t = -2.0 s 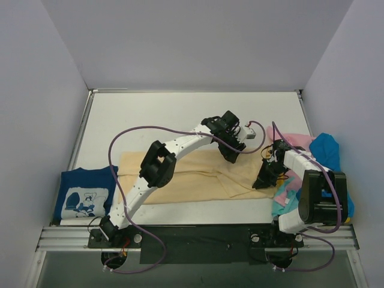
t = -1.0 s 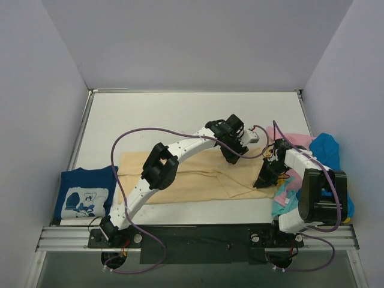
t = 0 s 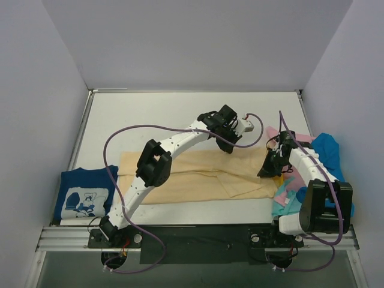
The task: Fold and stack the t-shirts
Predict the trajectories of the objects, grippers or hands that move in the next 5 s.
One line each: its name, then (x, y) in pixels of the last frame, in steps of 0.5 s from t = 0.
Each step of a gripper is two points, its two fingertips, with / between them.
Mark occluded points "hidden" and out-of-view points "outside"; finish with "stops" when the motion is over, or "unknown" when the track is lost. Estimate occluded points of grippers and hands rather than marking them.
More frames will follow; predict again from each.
pale yellow t-shirt: (197, 176) (197, 176) (197, 176) (197, 176) (197, 176) (197, 176) (197, 176) (194, 168) (193, 161) (193, 161) (191, 154)
robot's left gripper: (231, 152)/(231, 152) (226, 153)/(226, 153) (226, 150)/(226, 150) (223, 152)/(223, 152) (223, 152)/(223, 152) (221, 143)/(225, 149) (171, 132)/(173, 134) (131, 146)/(134, 147) (131, 158)/(133, 160) stops
robot's right gripper: (258, 175)/(260, 176) (261, 164)/(263, 165) (260, 164)/(262, 165) (261, 162)/(267, 165) (258, 174)/(260, 175) (263, 172)/(265, 173) (265, 153)/(267, 153) (250, 134)/(252, 135) (239, 101)/(243, 103) (249, 137)/(251, 137) (242, 123)/(243, 124)

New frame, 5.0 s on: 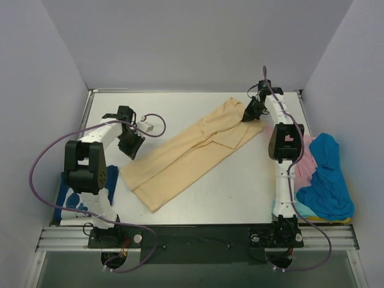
pale yellow t-shirt: (191, 154) (192, 154) (196, 161) (199, 158) (209, 148) (209, 148) (210, 149) (214, 153) (219, 157) (219, 155) (221, 148)
robot's left gripper: (132, 157)/(134, 159) (141, 168)/(143, 171) (150, 187)/(151, 189) (142, 169)/(144, 171) (160, 163)/(162, 168) (167, 190)/(164, 199) (166, 194)/(162, 204) (170, 194)/(165, 210) (186, 204)/(177, 217) (183, 206)/(183, 206) (190, 187)/(190, 187)
robot's right gripper: (241, 120)/(243, 121) (239, 107)/(243, 110) (249, 127)/(256, 132) (243, 124)/(244, 125) (242, 99)/(246, 106) (234, 122)/(245, 129) (213, 200)/(226, 203) (233, 212)/(235, 213) (234, 215)/(243, 219) (232, 215)/(234, 216) (236, 197)/(238, 198)

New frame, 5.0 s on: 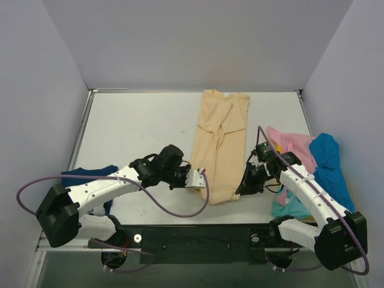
pale yellow t-shirt: (221, 148) (222, 136) (223, 132) (223, 132) (223, 132) (223, 132) (223, 132) (223, 132) (223, 133) (217, 144) (204, 172)
robot's left gripper: (190, 183)/(190, 183) (196, 145)/(196, 145) (201, 129)/(201, 129) (198, 129)/(200, 134) (190, 114)/(193, 119) (190, 121)/(192, 126) (189, 125)/(191, 129) (201, 157)/(198, 171) (197, 161)/(197, 163) (190, 173)/(190, 173) (176, 196)/(176, 196)
robot's right gripper: (236, 193)/(238, 194) (242, 155)/(244, 157) (246, 142)/(248, 143) (246, 136)/(252, 141) (241, 149)/(243, 149) (235, 148)/(237, 149) (245, 122)/(247, 122) (242, 161)/(255, 166) (241, 169)/(244, 171) (240, 180)/(242, 181) (234, 208)/(236, 209)

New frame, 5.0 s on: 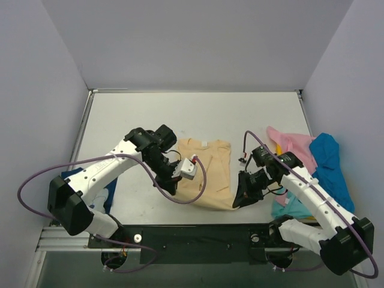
pale yellow t-shirt: (203, 174) (202, 164) (206, 152) (208, 147) (208, 145) (209, 144) (208, 143) (208, 143) (209, 143) (209, 143) (203, 146)
robot's left gripper: (175, 194)/(175, 194) (176, 148)/(176, 148) (184, 131)/(184, 131) (181, 114)/(186, 118) (185, 123)/(185, 123) (185, 126)/(185, 126) (184, 117)/(184, 117) (188, 135)/(188, 135) (175, 133)/(180, 134) (180, 144)/(192, 140) (192, 146)/(192, 146)
robot's right gripper: (233, 206)/(235, 207) (230, 157)/(232, 158) (232, 140)/(233, 142) (234, 124)/(238, 128) (229, 124)/(231, 125) (230, 124)/(232, 126) (236, 124)/(238, 125) (224, 145)/(226, 145) (226, 143)/(230, 145) (233, 141)/(244, 146) (236, 145)/(246, 150)

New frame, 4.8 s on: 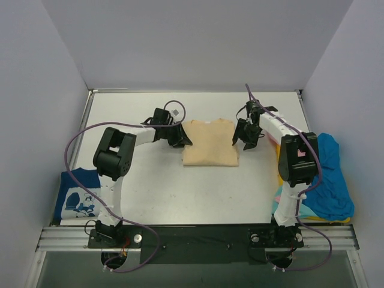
pale yellow t-shirt: (210, 143) (190, 152) (165, 172) (135, 190) (112, 193) (95, 190) (84, 188) (82, 190) stops
robot's left gripper: (189, 146)/(192, 144) (176, 150)/(176, 150) (146, 174)/(146, 174) (120, 181)/(120, 181) (91, 183)/(91, 183) (74, 179)/(74, 179) (64, 171)/(64, 171) (58, 180)/(58, 180) (45, 179)/(60, 192) (61, 170)/(61, 170) (70, 175)/(70, 175)
robot's right gripper: (234, 145)/(244, 149) (242, 143)/(253, 148) (243, 146)/(254, 151) (246, 149)/(257, 153) (248, 152)/(259, 156) stops

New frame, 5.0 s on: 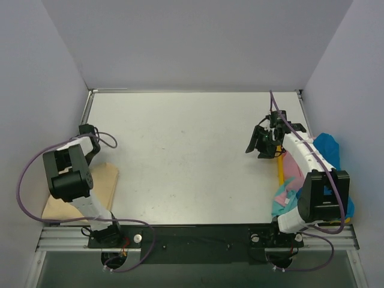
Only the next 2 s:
robot's left gripper: (69, 175)/(70, 175) (113, 131)/(127, 137) (130, 161)/(143, 167) (130, 159)/(144, 164) (130, 158)/(144, 163)
robot's right gripper: (247, 152)/(258, 156) (252, 149)/(269, 155) (257, 162)/(274, 165) stops

